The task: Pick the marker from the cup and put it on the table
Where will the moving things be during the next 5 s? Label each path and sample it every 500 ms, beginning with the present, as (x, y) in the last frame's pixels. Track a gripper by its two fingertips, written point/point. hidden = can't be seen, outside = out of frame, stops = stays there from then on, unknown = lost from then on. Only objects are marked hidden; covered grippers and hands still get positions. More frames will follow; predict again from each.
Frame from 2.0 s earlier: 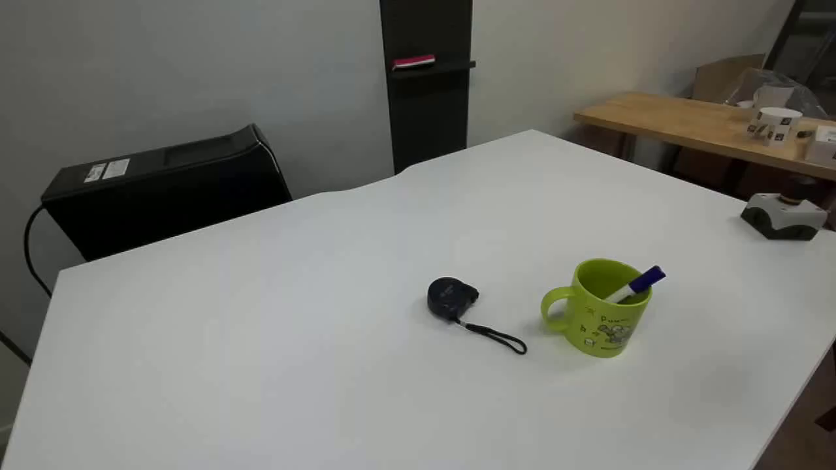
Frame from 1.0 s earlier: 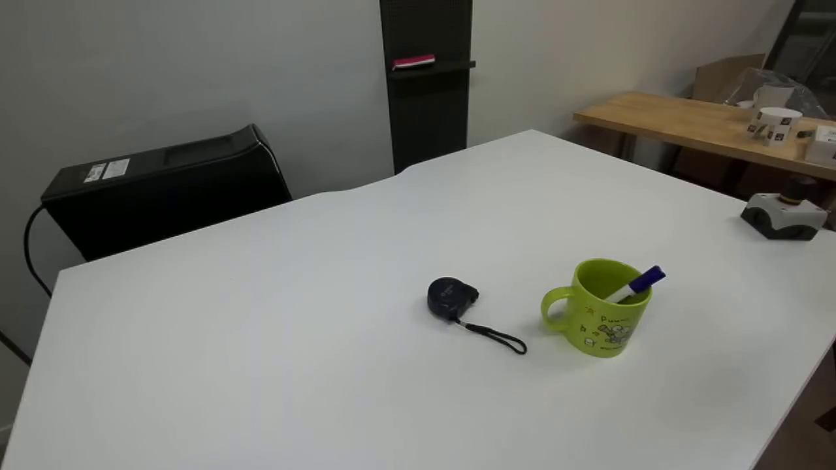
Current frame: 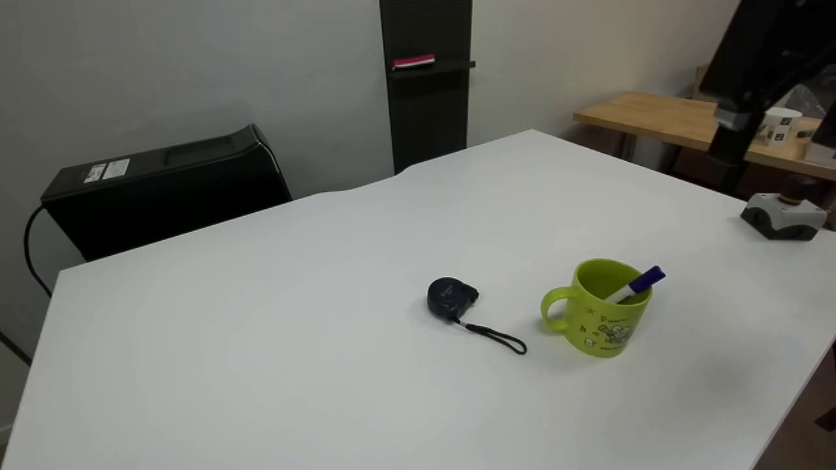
green mug: (601, 308) (601, 308) (601, 308) (601, 308) (601, 308) (601, 308) (601, 308) (601, 308) (601, 308) (608, 308) (620, 308)
gripper: (824, 142)/(726, 157) (801, 153)/(713, 153) (738, 207)/(659, 209) (700, 239)/(621, 245) (700, 243)/(620, 249) (700, 243)/(621, 249) (719, 244)/(641, 251) (728, 252)/(651, 256) (723, 266)/(648, 269) (708, 270)/(644, 273) (676, 273)/(648, 275)

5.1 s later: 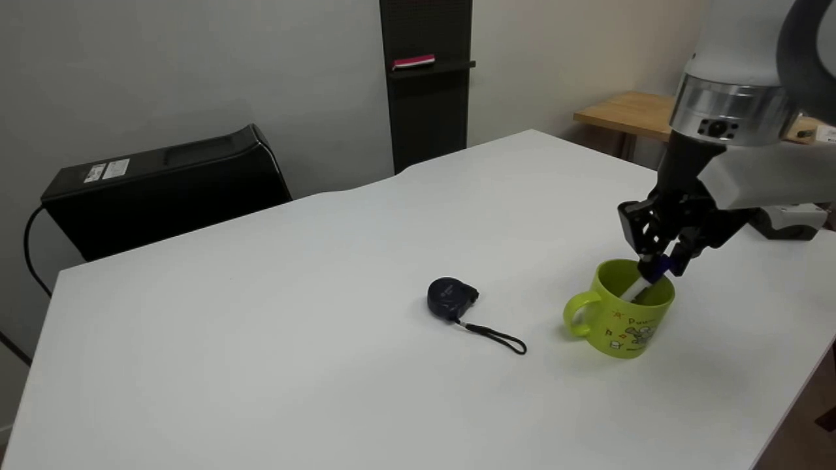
white marker with blue cap: (635, 290) (630, 280) (626, 254) (623, 225) (626, 190) (610, 192) (577, 208) (549, 217) (533, 224) (533, 227) (540, 235)
gripper: (671, 269)/(646, 271) (644, 242)/(625, 244) (633, 218)/(620, 220) (632, 179)/(618, 180) (640, 132)/(626, 132) (625, 154)/(612, 154) (586, 169)/(575, 168) (563, 192)/(552, 190) (547, 194)/(537, 192) (555, 200)/(539, 196) (584, 229)/(540, 219)

